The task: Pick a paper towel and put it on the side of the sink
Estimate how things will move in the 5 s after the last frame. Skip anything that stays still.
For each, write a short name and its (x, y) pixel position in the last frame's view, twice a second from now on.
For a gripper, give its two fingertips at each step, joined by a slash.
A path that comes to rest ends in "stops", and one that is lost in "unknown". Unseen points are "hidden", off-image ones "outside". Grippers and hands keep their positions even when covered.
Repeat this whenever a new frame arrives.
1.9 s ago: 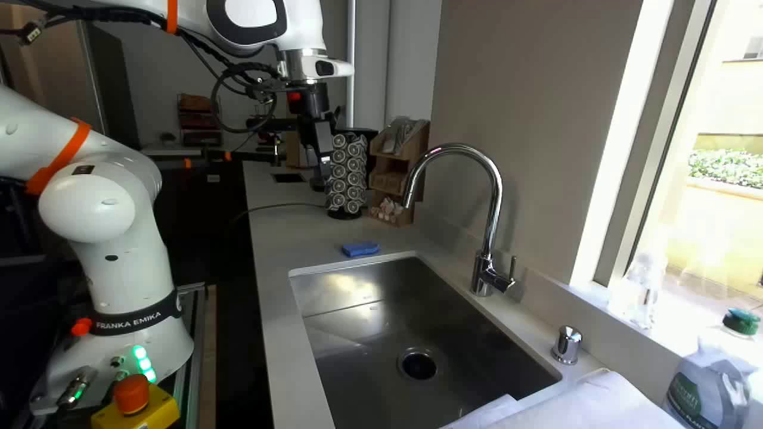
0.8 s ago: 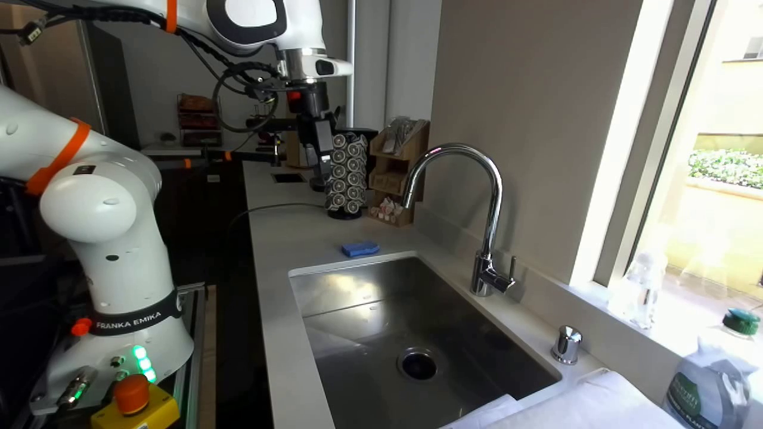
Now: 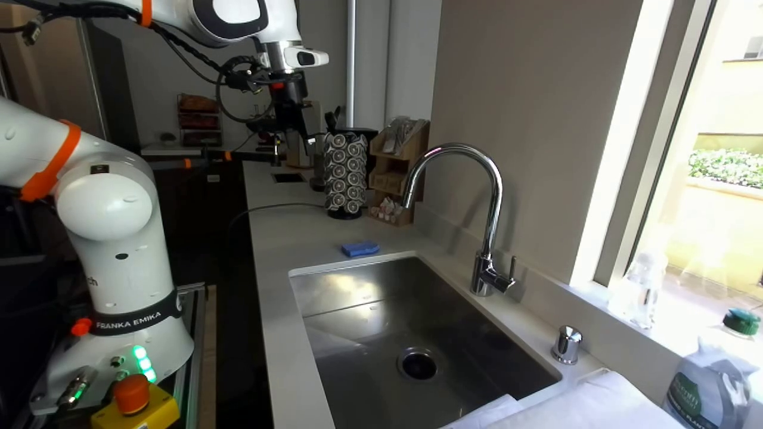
gripper: (312, 156)/(295, 149) (312, 156)/(295, 149) (325, 158)/(309, 152) (363, 167)/(352, 162) (400, 188)/(387, 180) (413, 201)/(402, 192) (461, 253)/(439, 237) (512, 286)/(469, 262) (527, 303)/(478, 279) (542, 351)/(485, 318) (556, 383)/(496, 345)

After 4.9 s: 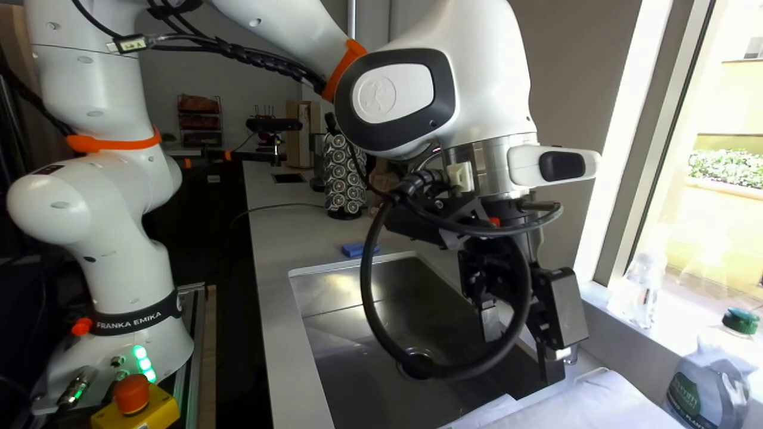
white paper towel: (582, 412) (582, 412) (582, 412) (582, 412) (583, 412) (592, 408) (593, 407) (599, 404) (613, 398) (623, 390) (631, 382)
gripper: (554, 380)/(494, 342) (564, 410)/(510, 371) outside/(520, 395) (566, 427)/(529, 397) (557, 426)/(531, 404) (548, 415)/(542, 410) (553, 415)/(543, 407) (555, 409)/(552, 407) (569, 396)/(567, 395) (580, 381)/(578, 379) (587, 366)/(584, 365)

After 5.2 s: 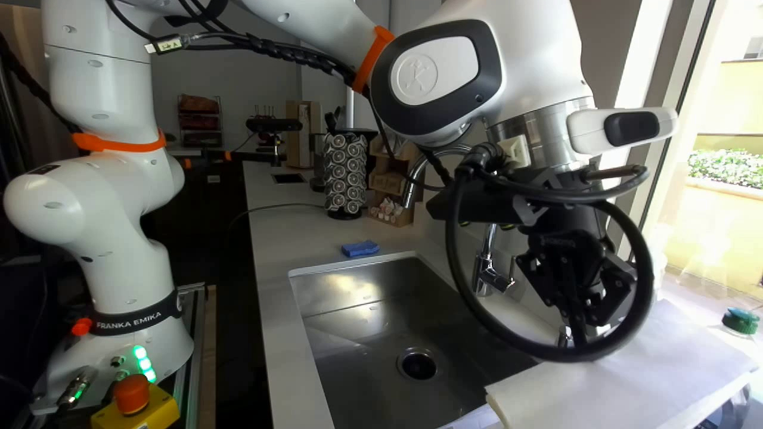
white paper towel: (634, 378) (640, 367) (643, 356) (642, 344) (638, 337) (621, 328) (631, 260) (608, 252) (576, 268) (550, 294) (515, 318)
gripper: (594, 357)/(592, 356) (606, 340)/(603, 339) (613, 323)/(610, 322) (621, 299)/(618, 298) (626, 280)/(623, 279) (632, 250)/(629, 249) (622, 196)/(620, 196) (598, 180)/(596, 180) (573, 199)/(571, 199) (550, 221)/(548, 221) (518, 245)/(516, 244)

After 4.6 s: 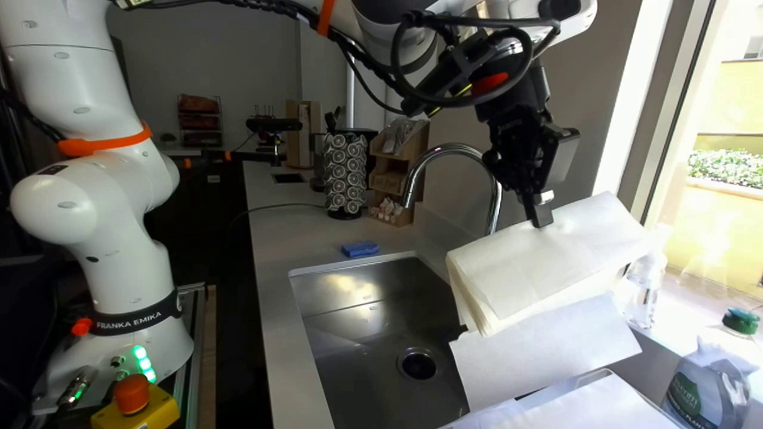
white paper towel: (545, 299) (507, 323) (470, 347) (450, 368) (460, 379) (467, 389) (471, 398) (468, 405) (469, 410) (467, 412) (457, 410)
gripper: (544, 226)/(542, 226) (511, 250)/(509, 250) (477, 285)/(475, 285) (452, 314)/(451, 313) (464, 336)/(463, 336) (469, 360)/(467, 360) (468, 381)/(466, 380) (465, 397)/(463, 396) (462, 407)/(460, 406) (467, 416)/(453, 403) (476, 425)/(442, 394)

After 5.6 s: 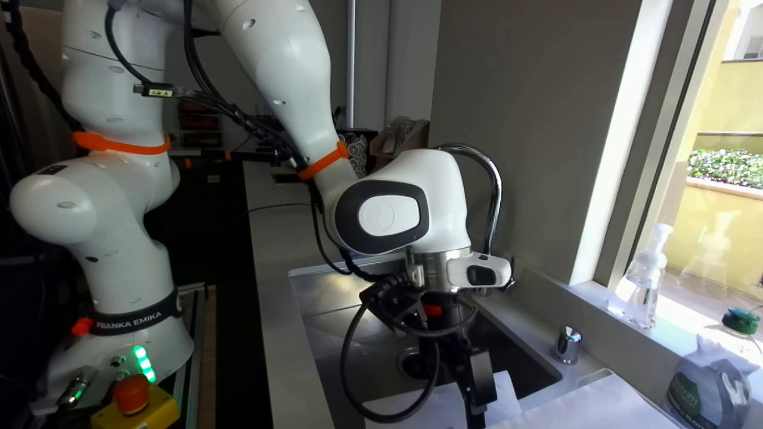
white paper towel: (449, 406) (454, 406) (469, 409) (478, 406) (488, 399) (483, 401) (463, 408) (454, 403) stops
gripper: (477, 427)/(441, 393) (471, 428)/(450, 406) (466, 427)/(465, 426) (498, 424)/(498, 424) (539, 404)/(538, 404) (528, 411)/(528, 410) (507, 428)/(485, 407) (497, 421)/(465, 380) (473, 421)/(449, 377) (450, 426)/(439, 401) (427, 426)/(427, 425)

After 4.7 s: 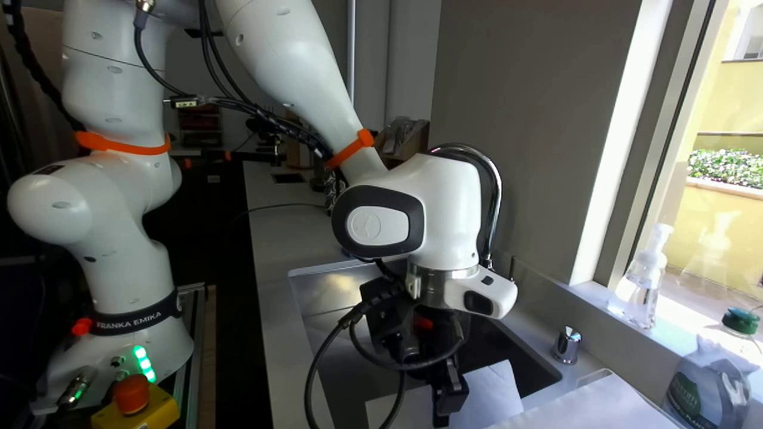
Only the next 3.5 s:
white paper towel: (457, 400) (453, 404) (456, 410) (460, 416) (463, 413) (468, 411) (475, 416) (476, 415)
gripper: (441, 425)/(434, 409) outside outside outside outside outside/(469, 399) (512, 412)/(481, 367) (511, 371)/(481, 328)

